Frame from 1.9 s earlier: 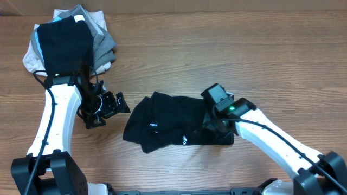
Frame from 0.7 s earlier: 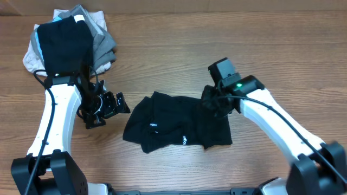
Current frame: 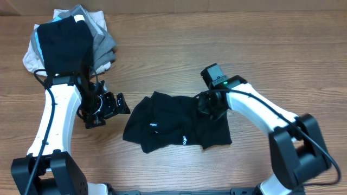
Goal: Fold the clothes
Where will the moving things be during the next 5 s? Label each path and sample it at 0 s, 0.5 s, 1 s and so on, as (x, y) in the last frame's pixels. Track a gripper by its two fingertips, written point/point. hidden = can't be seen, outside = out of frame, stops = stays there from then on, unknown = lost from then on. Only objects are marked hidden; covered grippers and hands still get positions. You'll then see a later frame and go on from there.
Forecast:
black garment with white logo: (178, 121) (178, 121) (178, 121) (178, 121) (178, 121) (178, 121) (179, 121) (181, 121) (184, 122) (173, 124) (144, 119)
robot's left gripper: (106, 124)/(129, 112) (106, 124)/(129, 112) (106, 124)/(130, 112) (106, 123)/(130, 111) (110, 120)/(132, 112) (116, 123)/(136, 113) (125, 122)/(143, 112) (146, 122)/(161, 113) (155, 122)/(163, 118) (152, 123)/(152, 123) (108, 112)/(108, 112)
robot's right gripper: (204, 114)/(204, 114) (210, 123)/(213, 124) (205, 142)/(207, 143) (203, 119)/(218, 124) (207, 105)/(233, 114) (210, 103)/(236, 111) (210, 101)/(237, 109) (212, 101)/(239, 109) stops

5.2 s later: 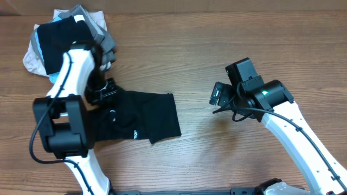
black garment with white logo: (133, 116) (149, 118) (154, 119) (160, 120) (160, 121) (160, 120) (160, 120) (160, 120) (164, 119) stops
robot's left gripper: (110, 108)/(111, 107) (139, 109)/(139, 109) (154, 110)/(155, 110) (158, 110)/(178, 109) (177, 108)/(196, 106) (140, 96)/(161, 92) (160, 105)/(174, 103) (174, 109)/(183, 108) (186, 98)/(191, 97) (183, 101)/(201, 98) (180, 82)/(201, 79)

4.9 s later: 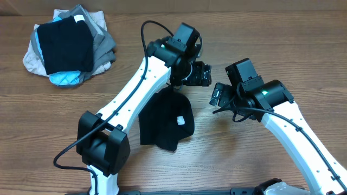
robot's left gripper: (187, 81)/(208, 80) (156, 103)/(156, 103) (174, 107)/(174, 107) (189, 104)/(189, 104) (175, 97)/(175, 97) (171, 98)/(172, 98) (178, 100)/(178, 100) (174, 95)/(175, 95) (176, 120)/(177, 120) (182, 119)/(183, 119) (184, 104)/(184, 104)

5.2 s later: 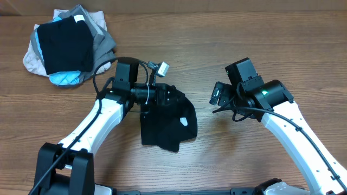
robot's left gripper: (182, 95)/(183, 95) (179, 102)/(183, 101) (180, 87)/(189, 85) (163, 95)/(180, 97) (124, 119)/(151, 126) (116, 132)/(144, 140) (113, 132)/(142, 138) stops
robot's right gripper: (215, 99)/(241, 107) (215, 99)/(241, 107) (215, 99)/(241, 107) (211, 102)/(237, 111) (215, 110)/(241, 117) (238, 144)/(264, 155) (240, 132)/(264, 144) (240, 131)/(265, 144) (259, 123)/(280, 141) (251, 109)/(271, 115) (250, 110)/(270, 113)

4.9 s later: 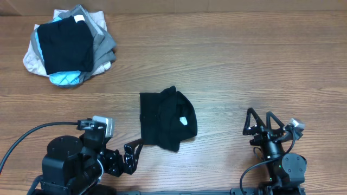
robot's left gripper: (112, 132)/(141, 138) (112, 133)/(141, 138) (112, 133)/(141, 138) (112, 133)/(141, 138) (112, 134)/(141, 141) (114, 115)/(142, 125) (109, 112)/(136, 119) (94, 114)/(123, 115) stops
robot's right gripper: (249, 110)/(268, 113) (248, 110)/(272, 110) (251, 109)/(275, 111) stops

